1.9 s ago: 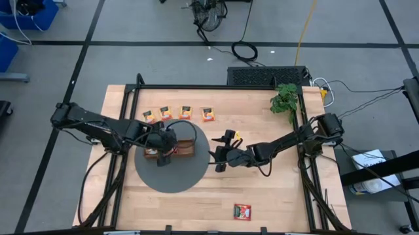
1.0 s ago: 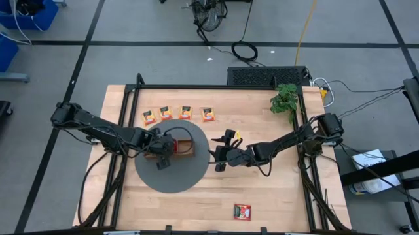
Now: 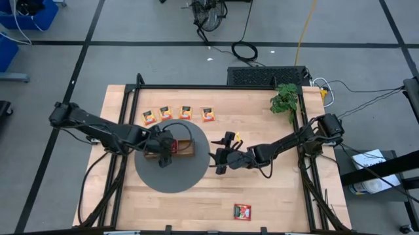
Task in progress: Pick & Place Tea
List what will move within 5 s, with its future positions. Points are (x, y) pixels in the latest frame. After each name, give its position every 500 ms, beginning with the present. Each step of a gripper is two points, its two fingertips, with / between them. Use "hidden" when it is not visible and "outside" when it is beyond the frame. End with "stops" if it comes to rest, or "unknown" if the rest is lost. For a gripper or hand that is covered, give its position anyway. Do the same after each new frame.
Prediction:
robot's left gripper: (169, 142)/(173, 154) (169, 150)/(171, 160) (170, 143)/(173, 153) (170, 151)/(171, 159) (171, 154)/(171, 155) (171, 155)/(171, 156) (170, 144)/(170, 145) (182, 146)/(182, 147) (181, 154)/(181, 156) (171, 146)/(171, 148) (171, 147)/(171, 148)
robot's right gripper: (208, 151)/(210, 141) (208, 151)/(210, 141) (207, 151)/(210, 141) (207, 151)/(210, 141) (207, 151)/(210, 141) (207, 151)/(210, 141) (207, 151)/(210, 141) (208, 156)/(210, 146) (229, 183)/(228, 172) (249, 216)/(248, 205) (235, 206)/(237, 196)

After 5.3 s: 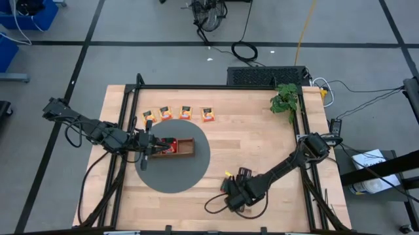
red tea packet: hidden hidden hidden hidden (206, 160) (205, 149) (203, 144) stops
robot's left gripper: (171, 147)/(171, 148) (171, 147)/(171, 148) (171, 147)/(171, 148) (171, 147)/(171, 148) (171, 146)/(171, 148) (180, 144)/(180, 146) (194, 140)/(195, 142) (193, 144)/(196, 149) (198, 143)/(203, 148) (199, 145)/(202, 148) (200, 147)/(200, 147)
robot's right gripper: (235, 193)/(237, 183) (230, 188)/(232, 177) (232, 190)/(233, 181) (231, 185)/(231, 185) (205, 167)/(205, 167) (201, 147)/(201, 147) (198, 144)/(198, 144) (198, 144)/(198, 144) (198, 144)/(198, 144) (198, 144)/(198, 144) (198, 148)/(198, 148)

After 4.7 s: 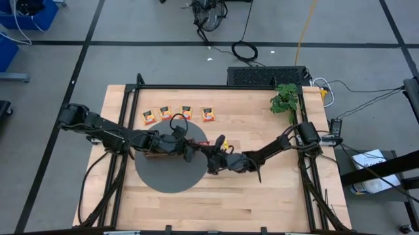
red tea packet: (202, 144) (194, 145) (179, 144) (174, 145) (173, 147) stops
robot's left gripper: (200, 146)/(201, 147) (195, 142)/(195, 142) (174, 150)/(174, 150) (164, 150)/(164, 150) (165, 149)/(165, 149) (167, 147)/(167, 147) (168, 147)/(168, 147) (167, 144)/(169, 148) (173, 143)/(177, 149) (168, 156)/(168, 156) (164, 129)/(164, 129)
robot's right gripper: (198, 145)/(198, 145) (199, 150)/(199, 149) (205, 149)/(209, 141) (221, 140)/(227, 131) (222, 142)/(226, 134) (222, 142)/(226, 134) (222, 142)/(226, 134) (222, 142)/(226, 134) (221, 143)/(225, 135) (221, 144)/(225, 136) (225, 138)/(230, 131)

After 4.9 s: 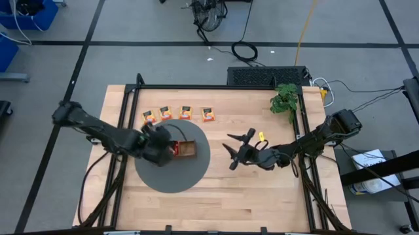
robot's left gripper: (170, 138)/(170, 139) (157, 109)/(161, 111) (159, 106)/(166, 108) (156, 98)/(164, 100) (169, 88)/(175, 87) (168, 86)/(175, 84) (164, 105)/(170, 102) (155, 109)/(161, 106) (160, 93)/(165, 88) (163, 76)/(169, 72) (166, 80)/(172, 77)
robot's right gripper: (222, 143)/(226, 134) (236, 137)/(240, 129) (260, 138)/(262, 129) stops

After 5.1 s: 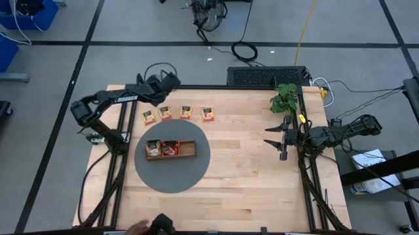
yellow tea packet: (149, 117) (149, 117) (149, 117) (149, 117) (149, 117) (149, 117) (149, 117) (149, 117) (149, 119) (152, 125) (152, 125)
robot's left gripper: (164, 87)/(169, 82) (157, 109)/(160, 102) (152, 116)/(155, 110) (144, 123)/(147, 117) (145, 122)/(148, 116) (147, 124)/(151, 118) (144, 120)/(149, 115) (147, 119)/(151, 113) (148, 123)/(152, 118) (150, 127)/(155, 122) (152, 122)/(152, 122)

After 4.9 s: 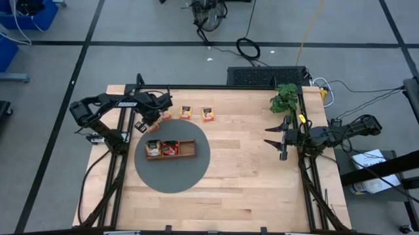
yellow tea packet: (152, 125) (152, 125) (152, 124) (152, 124) (152, 124) (154, 121) (164, 120) (178, 120) (186, 120) hidden hidden
robot's left gripper: (151, 123)/(153, 121) (151, 122)/(152, 121) (145, 138)/(153, 131) (147, 131)/(154, 125) (148, 128)/(151, 126) (153, 123)/(153, 123) (157, 113)/(157, 113) (176, 112)/(176, 112) (184, 133)/(184, 133) (184, 137)/(184, 137) (185, 140)/(185, 140)

